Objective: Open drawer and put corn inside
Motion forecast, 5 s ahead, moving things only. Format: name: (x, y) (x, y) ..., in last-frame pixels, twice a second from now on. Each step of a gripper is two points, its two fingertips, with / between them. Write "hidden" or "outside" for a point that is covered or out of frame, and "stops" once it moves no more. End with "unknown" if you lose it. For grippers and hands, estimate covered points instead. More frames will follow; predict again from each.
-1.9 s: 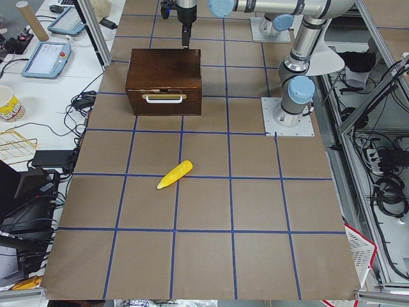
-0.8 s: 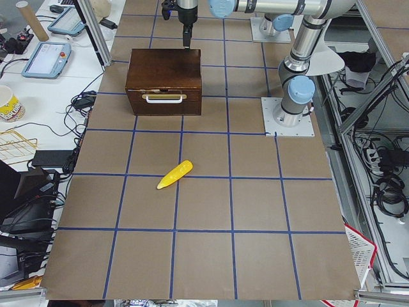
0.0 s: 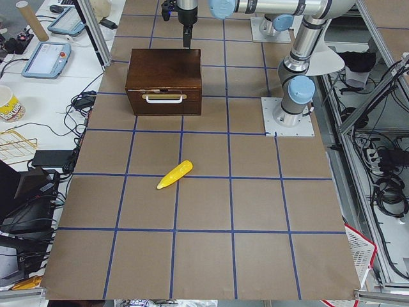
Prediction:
robot's left gripper: (188, 53)/(189, 40) (182, 69)/(183, 55) (175, 95)/(177, 79) (168, 111)/(170, 93) (166, 115)/(168, 97) (163, 116)/(164, 98) stops

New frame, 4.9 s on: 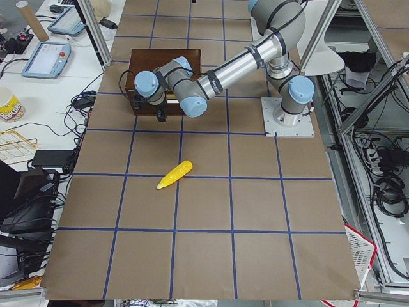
robot's left gripper: (165, 117)/(164, 99) (165, 116)/(165, 99) (166, 117)/(166, 99) (166, 118)/(166, 100) (167, 119)/(166, 101) (168, 119)/(167, 101) (167, 120)/(167, 103) (167, 124)/(167, 106) (166, 125)/(167, 108) (166, 128)/(167, 111) (167, 134)/(167, 116)

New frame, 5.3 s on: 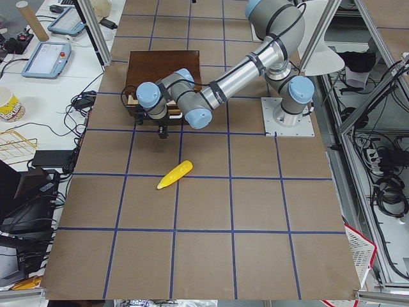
robot's left gripper: (166, 135)/(167, 117) (166, 136)/(167, 118) (167, 140)/(167, 122) (168, 144)/(169, 126) (168, 146)/(169, 128) (166, 147)/(167, 129) (167, 155)/(167, 136) (173, 167)/(169, 149) (178, 180)/(173, 162) (178, 184)/(173, 167) (178, 183)/(173, 169)

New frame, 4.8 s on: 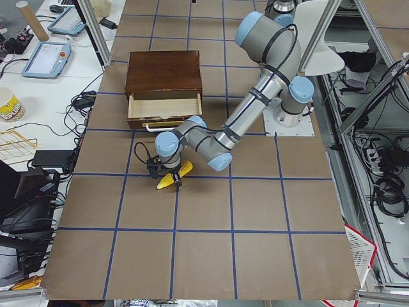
yellow corn cob: (175, 175) (175, 175) (175, 171) (175, 164) (167, 128) (163, 113) (163, 110) (163, 107) (162, 107) (161, 109) (160, 111)
robot's left gripper: (178, 184)/(172, 168) (177, 181)/(174, 172) (176, 178)/(175, 173) (175, 168)/(174, 163) (164, 133)/(164, 128) (163, 106)/(164, 102) (164, 104)/(165, 100) (163, 108)/(163, 104) (162, 113)/(163, 97) (164, 97)/(166, 81) (172, 66)/(174, 52)

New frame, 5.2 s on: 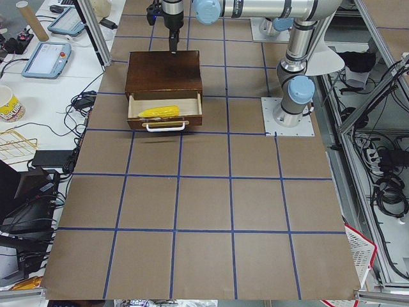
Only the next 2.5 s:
robot's left gripper: (175, 56)/(177, 42) (188, 41)/(191, 28) (190, 41)/(192, 29) (185, 43)/(186, 30) (187, 46)/(188, 34) (187, 50)/(188, 37)

